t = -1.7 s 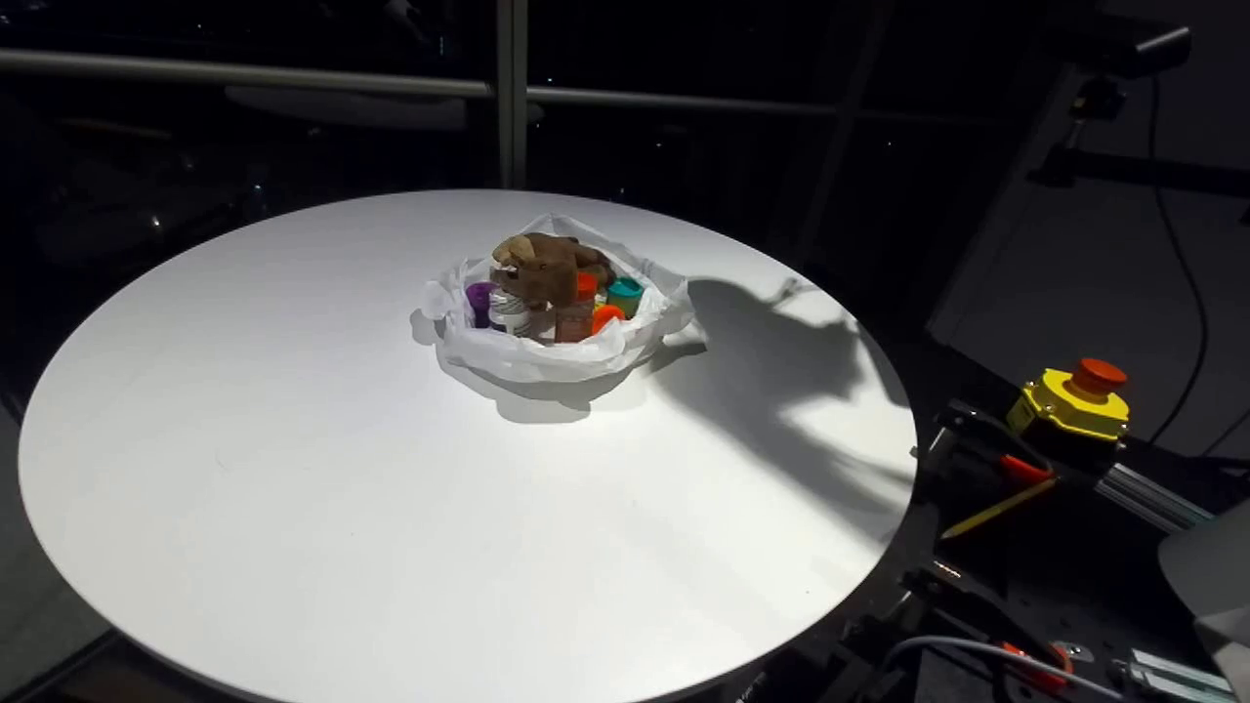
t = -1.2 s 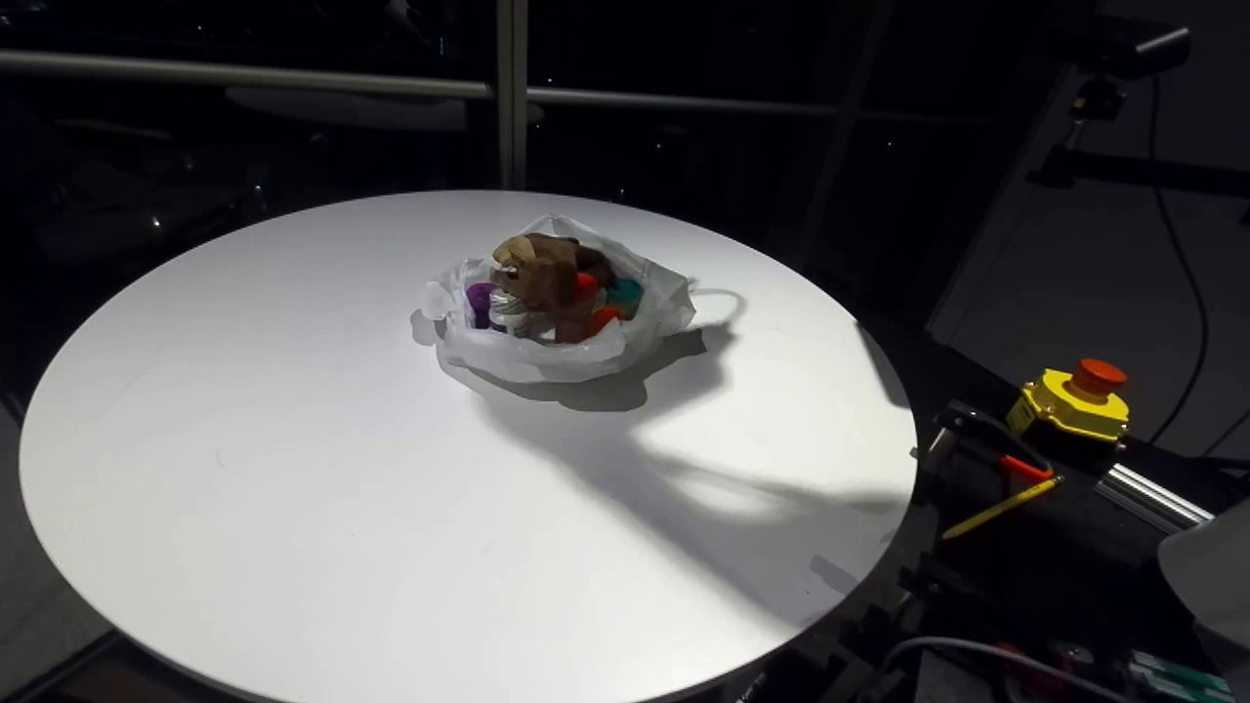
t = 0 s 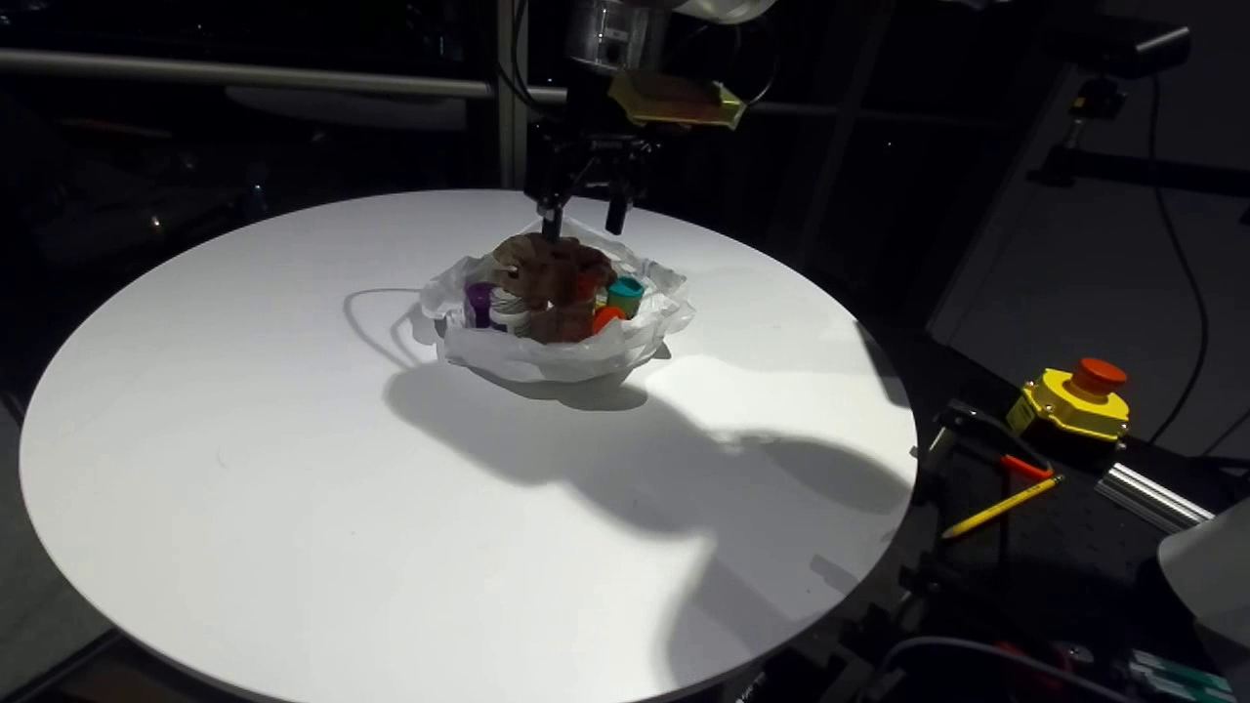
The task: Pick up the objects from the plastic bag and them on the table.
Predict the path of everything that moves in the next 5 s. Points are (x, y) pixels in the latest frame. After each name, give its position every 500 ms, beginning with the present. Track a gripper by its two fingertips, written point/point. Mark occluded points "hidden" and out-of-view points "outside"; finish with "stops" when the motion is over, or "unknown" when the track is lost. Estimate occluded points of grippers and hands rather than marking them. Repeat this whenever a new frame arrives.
brown plush moose: (549, 279) (547, 282) (544, 276) (539, 207) (533, 181) (531, 277) (552, 394) (571, 492) (580, 504) stops
gripper: (612, 231)/(555, 241) (578, 249)/(520, 254) (569, 268)/(543, 270) (558, 218)/(551, 218) (542, 127)/(534, 126) (549, 277)/(542, 281) (542, 412)/(540, 421) (544, 415)/(538, 455) (583, 244)/(540, 283) (628, 223)/(584, 250) (623, 230)/(581, 252)

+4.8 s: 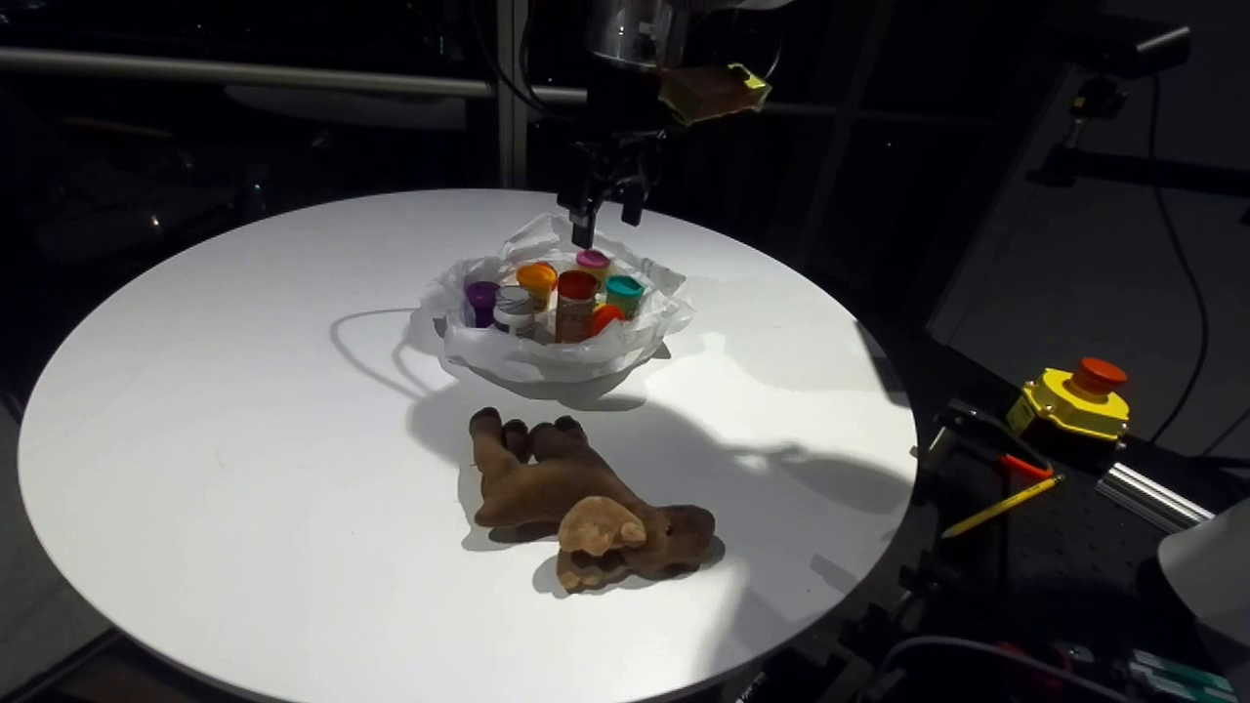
spice jar with red lid: (574, 316) (574, 316) (574, 316) (588, 284) (603, 246) (627, 261) (661, 334) (652, 360) (635, 378) stops
gripper: (629, 223)/(585, 246) (613, 250)/(574, 274) (611, 275)/(577, 300) (587, 288)/(568, 303) (604, 246)/(585, 259) (683, 194)/(668, 208) (693, 292)/(683, 315) (657, 348)/(646, 375) (622, 262)/(591, 298) (587, 233)/(548, 266) (539, 269)/(496, 303)

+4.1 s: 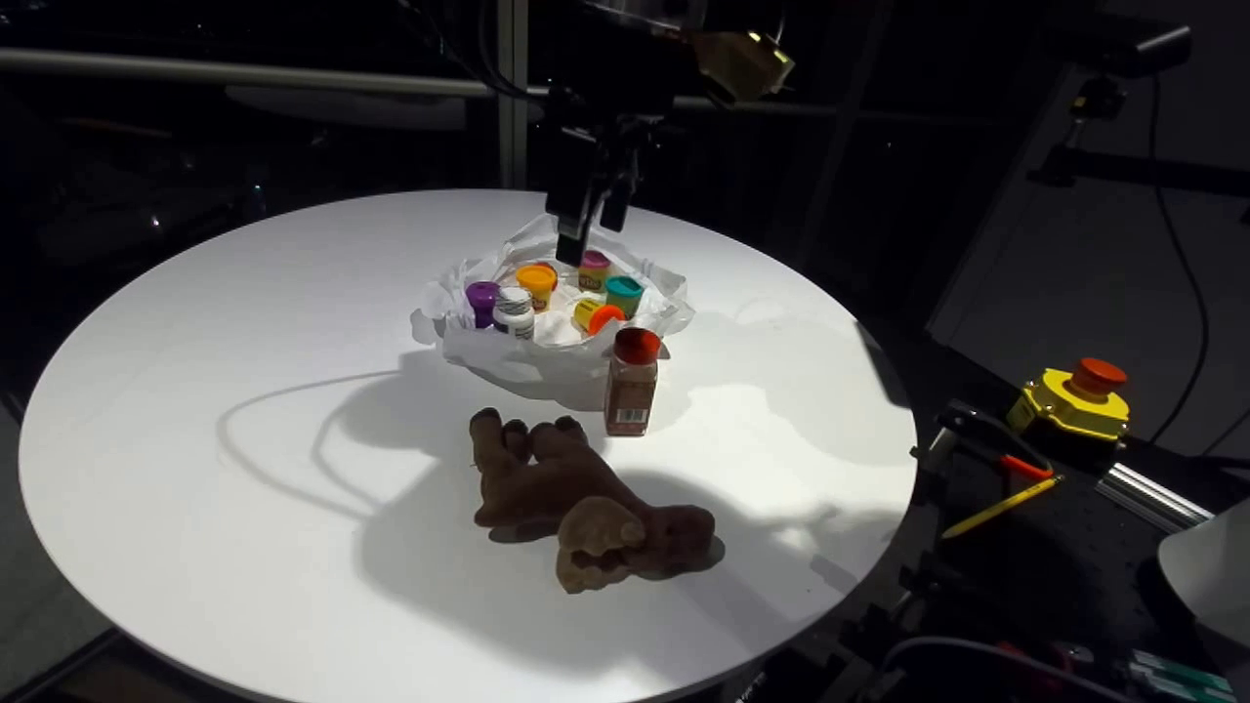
white pill bottle: (512, 318) (512, 318) (512, 318) (512, 318) (512, 318) (512, 318) (512, 318) (512, 318) (513, 318) (522, 306) (547, 252)
gripper: (610, 229)/(573, 263) (576, 249)/(538, 284) (532, 269)/(488, 301) (529, 284)/(489, 317) (506, 277)/(489, 289) (506, 251)/(497, 257) (544, 286)/(508, 313) (532, 280)/(484, 315) (523, 281)/(490, 304) (529, 290)/(508, 306) (544, 235)/(521, 248)

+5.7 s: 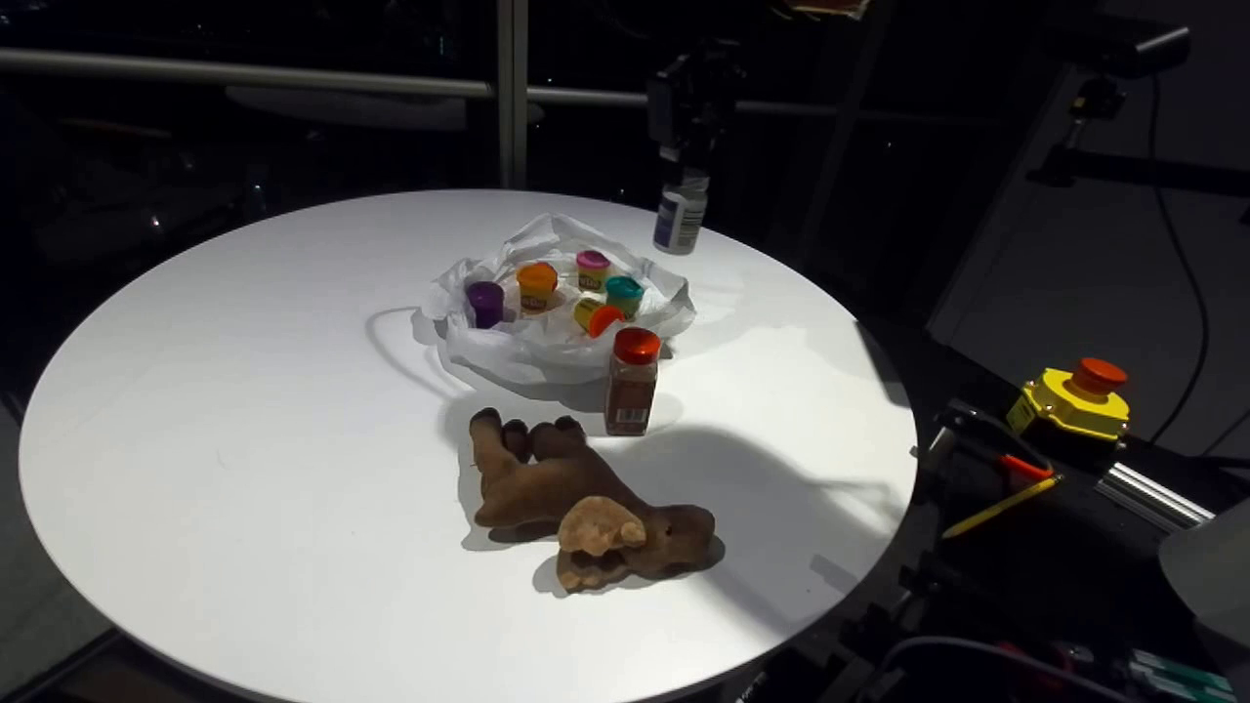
white pill bottle: (680, 213) (749, 259) (757, 304) (757, 321) stops
play-dough tub with light orange lid: (535, 287) (535, 287) (535, 287) (535, 287) (535, 287) (535, 287) (535, 287) (536, 286) (537, 286) (541, 278) (552, 257)
gripper: (695, 175)/(674, 183) (767, 229)/(751, 236) (769, 277)/(754, 286) (774, 271)/(749, 289) (742, 207)/(709, 221) (725, 195)/(694, 207) (687, 200)/(652, 224) (599, 255)/(561, 287) (573, 258)/(533, 289) (560, 261)/(521, 291) (550, 261)/(528, 277)

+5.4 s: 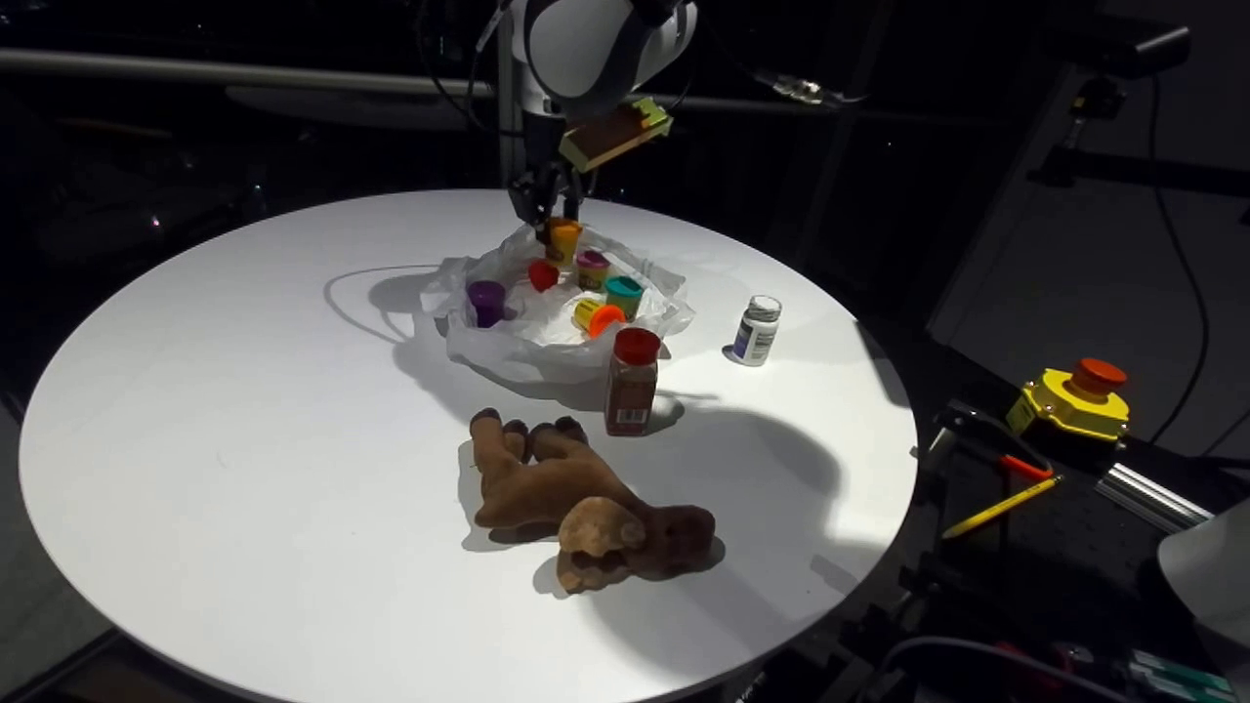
play-dough tub with light orange lid: (560, 240) (622, 277) (684, 313) (711, 350) (713, 377) stops
purple plastic cup: (486, 305) (486, 305) (486, 305) (486, 305) (486, 305) (486, 305) (486, 305) (486, 305) (486, 303) (488, 296) (522, 276)
gripper: (571, 224)/(547, 238) (648, 202)/(626, 222) (704, 282)/(696, 313) (683, 344)/(683, 374) (689, 356)/(701, 392) (656, 239)/(664, 290) (583, 202)/(564, 247) (525, 275)/(504, 321) (497, 272)/(473, 312) (488, 277)/(474, 300) (502, 247)/(488, 269)

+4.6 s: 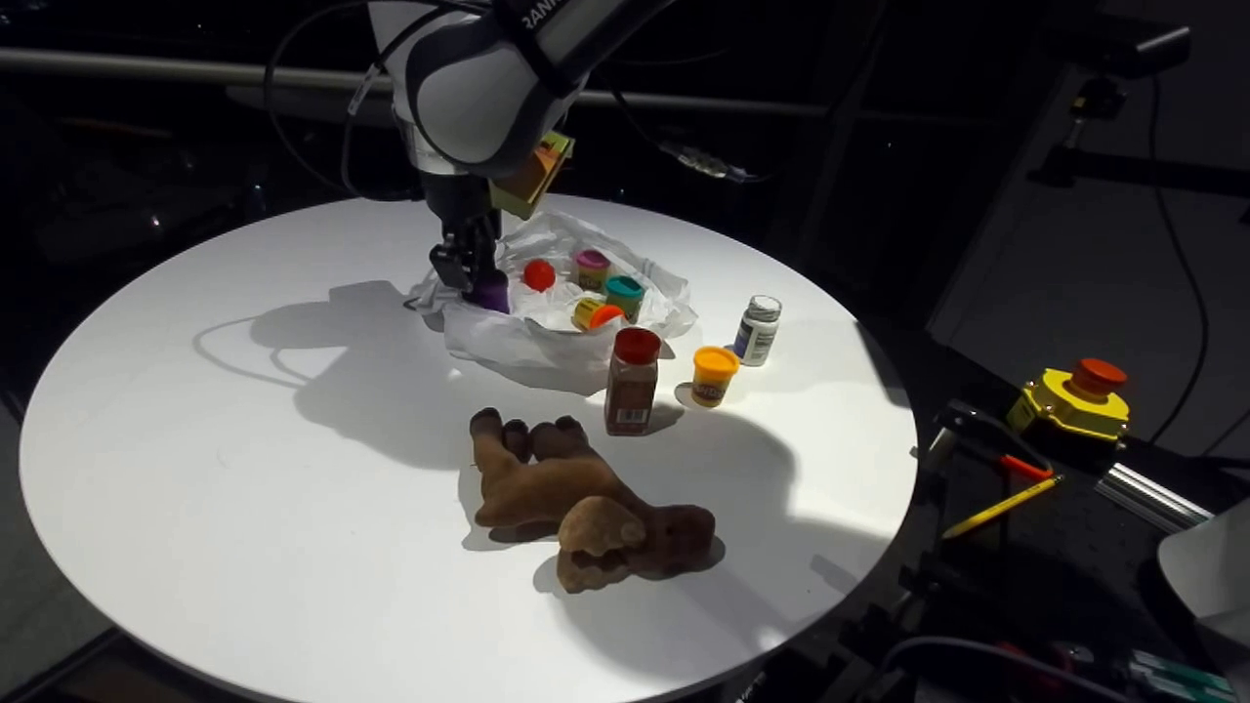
purple plastic cup: (488, 295) (531, 272) (573, 249) (630, 246) (745, 323) (787, 389) (712, 420) (676, 449) stops
gripper: (489, 274)/(475, 297) (511, 239)/(497, 261) (560, 217)/(547, 240) (628, 205)/(611, 231) (738, 273)/(732, 304) (773, 358)/(781, 396) (696, 385)/(694, 424) (662, 419)/(657, 458) (663, 374)/(653, 442) (676, 300)/(652, 362) (639, 239)/(592, 280)

